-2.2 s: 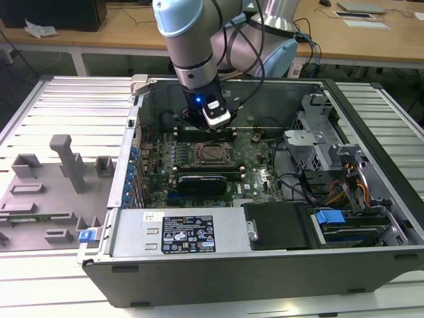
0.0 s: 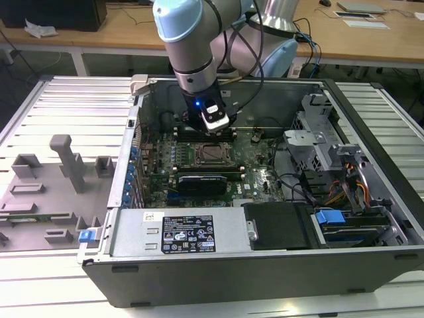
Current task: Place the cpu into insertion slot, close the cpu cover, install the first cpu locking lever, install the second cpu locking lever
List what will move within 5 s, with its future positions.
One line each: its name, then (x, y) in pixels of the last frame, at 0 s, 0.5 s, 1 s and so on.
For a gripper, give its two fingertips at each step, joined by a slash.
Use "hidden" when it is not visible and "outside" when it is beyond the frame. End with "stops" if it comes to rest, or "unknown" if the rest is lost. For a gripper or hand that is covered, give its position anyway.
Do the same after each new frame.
gripper: (216, 141)/(216, 141) (216, 141)/(216, 141) (217, 141)/(216, 141) (218, 141)/(218, 141) (218, 141)/(218, 141) (218, 140)/(218, 140) (218, 136)/(218, 136) (219, 128)/(219, 128) (220, 121)/(220, 121) stops

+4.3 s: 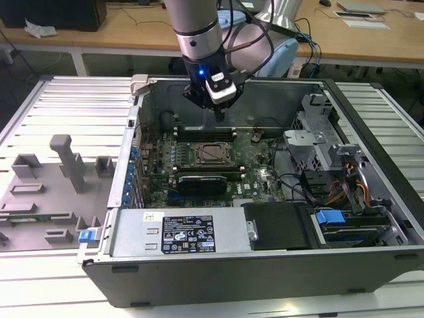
gripper: (220, 119)/(220, 119) (220, 119)/(220, 119) (214, 120)/(213, 120) (207, 123)/(207, 123) (206, 124)/(206, 124) (210, 125)/(210, 125) (214, 125)/(214, 125) (214, 127)/(214, 127) (214, 129)/(214, 129) (214, 132)/(214, 132) (214, 135)/(214, 135)

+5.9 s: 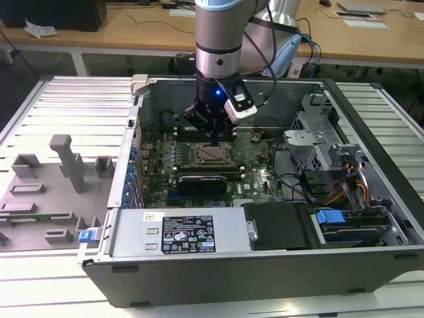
gripper: (214, 143)/(214, 143) (214, 144)/(214, 144) (214, 144)/(214, 144) (214, 144)/(214, 144) (214, 144)/(214, 144) (214, 143)/(214, 143) (214, 142)/(214, 142) (215, 149)/(215, 149) (215, 154)/(215, 154) (212, 157)/(211, 157) (208, 159)/(208, 159)

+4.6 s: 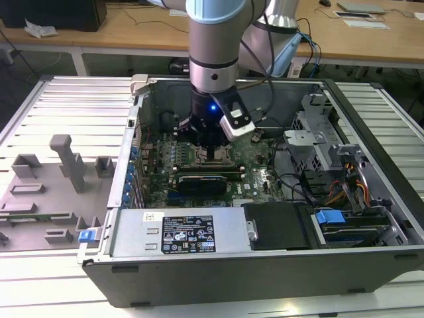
metal cpu locking lever: (217, 158) (216, 159) (214, 160) (213, 161) (212, 162) stops
gripper: (211, 157)/(211, 157) (208, 159)/(208, 159) (206, 159)/(206, 159) (202, 160)/(201, 160) (200, 161)/(200, 161) (197, 161)/(197, 161) (195, 163)/(195, 163) (194, 164)/(194, 164) (194, 164)/(194, 164) (194, 163)/(194, 163) (194, 156)/(194, 156)

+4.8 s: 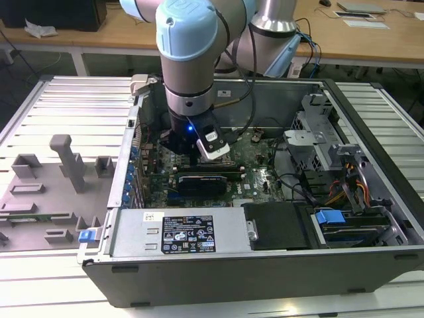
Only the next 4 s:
gripper: (194, 161)/(194, 161) (194, 155)/(194, 155) (202, 155)/(201, 155) (211, 156)/(211, 156) (219, 156)/(218, 156) (219, 150)/(219, 150) (218, 148)/(218, 148) (215, 146)/(215, 146) (215, 145)/(215, 145)

